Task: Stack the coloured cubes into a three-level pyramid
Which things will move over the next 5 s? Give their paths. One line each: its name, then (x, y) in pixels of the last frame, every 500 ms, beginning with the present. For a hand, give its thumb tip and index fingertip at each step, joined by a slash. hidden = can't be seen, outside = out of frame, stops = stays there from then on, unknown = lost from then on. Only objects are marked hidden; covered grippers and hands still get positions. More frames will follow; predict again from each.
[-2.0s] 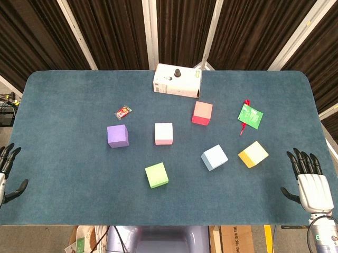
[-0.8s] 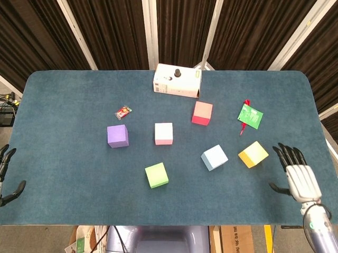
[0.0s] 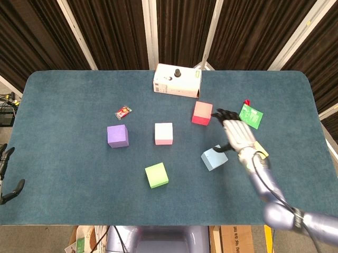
red cube: (202, 113) (202, 113) (202, 113) hidden (202, 113) (202, 113) (202, 113) (198, 111) (197, 120) (207, 129) (201, 137)
left robot hand: (24, 180)/(14, 148) (16, 174)/(4, 143) (11, 173)/(0, 142) (11, 173)/(0, 142) (12, 174)/(0, 142) (13, 174)/(0, 143) (14, 174)/(0, 143) (13, 174)/(0, 143) (14, 175)/(0, 144) stops
right robot hand: (214, 148)/(212, 115) (182, 137)/(184, 106) (185, 127)/(189, 98) (190, 125)/(196, 94) (196, 124)/(203, 94) (199, 122)/(205, 96) (198, 122)/(203, 101) (194, 119)/(200, 98) (194, 129)/(196, 106) (206, 139)/(206, 116) (200, 146)/(200, 124)

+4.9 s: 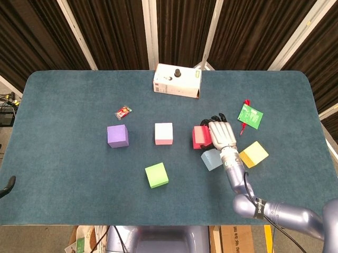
red cube: (202, 137) (196, 136) (191, 135) (187, 134) (185, 133) (183, 133) stops
right robot hand: (201, 147)/(201, 124) (194, 145)/(194, 123) (189, 144)/(189, 123) (184, 143)/(185, 122) (182, 141)/(183, 120) (180, 142)/(181, 121) (179, 142)/(180, 121) stops

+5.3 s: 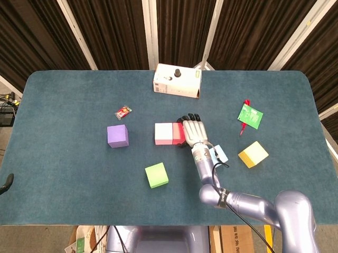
left robot hand: (12, 174)/(0, 143) (11, 174)/(0, 143) (15, 174)/(1, 143) (27, 174)/(13, 139) (47, 171)/(42, 133) (72, 164)/(72, 127) (97, 156)/(97, 122) (113, 149)/(115, 120) (117, 147)/(119, 121) (118, 147)/(119, 122) (117, 145)/(118, 124)
right robot hand: (178, 144)/(177, 121) (177, 144)/(176, 115) (197, 141)/(196, 105) (243, 162)/(250, 123) (264, 185)/(272, 148) (268, 192)/(274, 157) (269, 192)/(274, 157) (271, 191)/(276, 156) stops

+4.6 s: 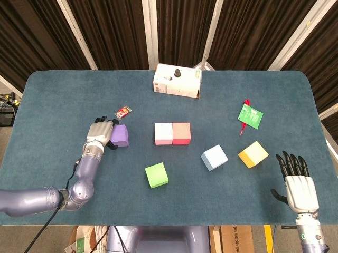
purple cube: (118, 136) (118, 137) (122, 134) (129, 132) (134, 132) (136, 133) (140, 133) (143, 133) (145, 134) stops
left robot hand: (118, 147)/(119, 123) (117, 145)/(118, 124) (120, 142)/(122, 122) (126, 141)/(130, 120) (131, 141)/(136, 120) (135, 141)/(139, 120) (140, 142)/(143, 120) (143, 141)/(146, 120) (144, 142)/(148, 121) stops
right robot hand: (271, 189)/(276, 155) (271, 189)/(276, 154) (271, 189)/(277, 154) (273, 189)/(280, 154) (275, 188)/(282, 154) (276, 188)/(285, 153) (278, 187)/(287, 152) stops

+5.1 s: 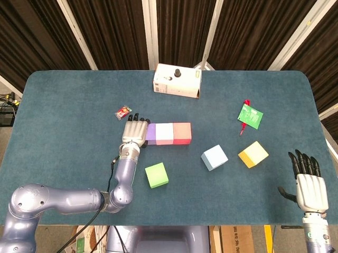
left robot hand: (147, 143)/(150, 122) (147, 143)/(150, 122) (147, 142)/(150, 122) (148, 143)/(151, 121) (147, 143)/(150, 119) (145, 142)/(148, 116) (146, 141)/(149, 114) (138, 139)/(141, 108) (91, 151)/(88, 116) (49, 173)/(38, 139) (46, 180)/(33, 148)
right robot hand: (278, 187)/(289, 152) (278, 188)/(289, 153) (279, 188)/(289, 153) (279, 188)/(290, 153) (280, 188)/(291, 153) (280, 188)/(291, 154) (279, 188)/(290, 154) (277, 188)/(287, 154) (266, 183)/(272, 147) (250, 172)/(252, 134) (250, 165)/(241, 130)

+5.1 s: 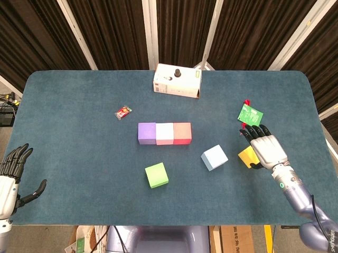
yellow cube: (253, 154) (253, 154) (253, 154) (253, 154) (253, 154) (253, 154) (253, 154) (253, 154) (253, 154) (240, 150) (215, 136)
left robot hand: (46, 180)/(33, 149) (52, 180)/(41, 149) (52, 178)/(39, 148) (53, 178)/(40, 147) (53, 177)/(40, 147) (53, 177)/(40, 147) (54, 177)/(40, 147) (53, 177)/(39, 147) (48, 176)/(35, 146) (36, 171)/(22, 143) (30, 170)/(12, 142)
right robot hand: (251, 164)/(240, 130) (262, 166)/(250, 135) (264, 165)/(251, 137) (259, 165)/(246, 139) (257, 165)/(245, 141) (256, 164)/(245, 143) (256, 164)/(246, 144) (257, 164)/(247, 144) (257, 164)/(247, 143) (243, 159)/(237, 137) (214, 144)/(215, 122)

